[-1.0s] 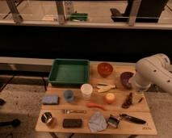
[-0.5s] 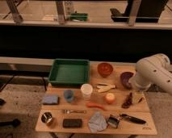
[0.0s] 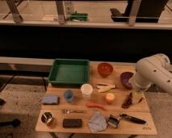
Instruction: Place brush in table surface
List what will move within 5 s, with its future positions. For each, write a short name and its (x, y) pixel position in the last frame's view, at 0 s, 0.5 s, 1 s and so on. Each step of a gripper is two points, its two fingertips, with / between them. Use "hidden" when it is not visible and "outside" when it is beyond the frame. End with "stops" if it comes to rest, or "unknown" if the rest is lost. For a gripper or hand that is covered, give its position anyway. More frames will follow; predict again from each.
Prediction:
robot's right gripper: (135, 101)/(130, 81) (135, 101)/(130, 81) (135, 101)/(130, 81) (137, 107)/(131, 86) (135, 113)/(128, 92) (134, 121)/(126, 99) (134, 129)/(125, 106) (137, 136)/(129, 113) (135, 133)/(127, 110) (136, 131)/(129, 109) (134, 129)/(129, 108)

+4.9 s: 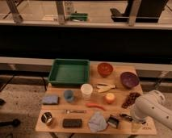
robot's right gripper: (135, 130)/(129, 108) (133, 127)/(128, 106) (132, 128)/(127, 107) (132, 129)/(127, 109) (133, 129)/(128, 109) (134, 129)/(129, 108) (134, 130)/(129, 109) (133, 130)/(128, 109) (131, 130)/(127, 109) (129, 128)/(125, 110) (126, 120)/(125, 115)

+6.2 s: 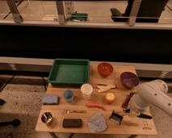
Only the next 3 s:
black-handled brush: (131, 116) (130, 116) (130, 118) (130, 120) (130, 121) (129, 122) (129, 122)
robot's right gripper: (130, 111)/(130, 110) (130, 112)/(130, 110) (129, 113)/(129, 112) (130, 119)/(128, 110) (132, 126)/(127, 106) (132, 126)/(127, 106) (133, 124)/(129, 103)

